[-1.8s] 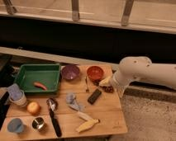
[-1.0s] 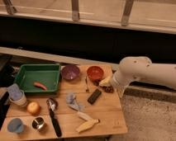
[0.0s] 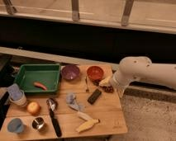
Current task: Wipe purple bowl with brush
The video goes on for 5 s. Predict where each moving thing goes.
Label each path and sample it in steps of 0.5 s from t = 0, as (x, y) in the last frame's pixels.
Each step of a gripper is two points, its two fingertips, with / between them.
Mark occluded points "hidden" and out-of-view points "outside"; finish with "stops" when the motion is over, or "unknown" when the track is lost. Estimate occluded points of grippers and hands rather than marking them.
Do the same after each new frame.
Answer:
robot's right gripper: (103, 84)/(121, 95) (103, 84)/(121, 95) (99, 84)/(118, 93) (80, 84)/(99, 88) (71, 85)/(91, 88) (68, 85)/(88, 87) (52, 93)/(72, 91) (43, 100)/(64, 96) (42, 101)/(63, 96) (40, 106)/(61, 101) (42, 109)/(62, 105)

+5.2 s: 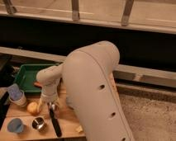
black-handled metal scoop: (54, 117) (54, 117) (55, 116) (56, 114) (62, 106) (70, 96) (75, 90) (78, 85) (73, 82) (72, 78) (73, 75)
robot's right gripper: (42, 109)/(61, 106) (42, 110)/(61, 107) (48, 111)/(60, 109) (54, 109)/(56, 109) (61, 101)/(62, 101) (74, 87)/(75, 87) (76, 85)/(77, 85) (79, 81)/(80, 81) (73, 76)/(74, 76) (72, 74)/(73, 73) (72, 73)/(73, 73)

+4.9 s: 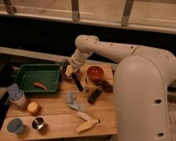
black-handled metal scoop: (72, 75) (78, 75) (77, 75) (76, 75) (73, 73) (71, 72) (71, 73) (79, 76) (81, 77) (77, 77) (77, 79)
robot's right gripper: (72, 73)/(73, 72) (77, 72)/(77, 71) (79, 73)/(80, 73) (76, 72)/(76, 72) (72, 71)/(73, 70) (72, 70)/(73, 70) (75, 74)/(76, 74) (80, 76)/(81, 75) (80, 74)/(81, 73) (76, 73)/(77, 73) (74, 76)/(75, 76)

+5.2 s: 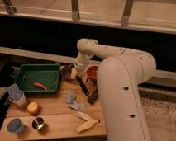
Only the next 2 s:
black-handled metal scoop: (78, 79) (78, 76) (75, 78) (77, 82) (83, 80)
robot's right gripper: (77, 77)/(78, 76) (79, 73)/(80, 73) (73, 75)/(74, 74) (76, 80)/(77, 80) (79, 76)/(80, 76)

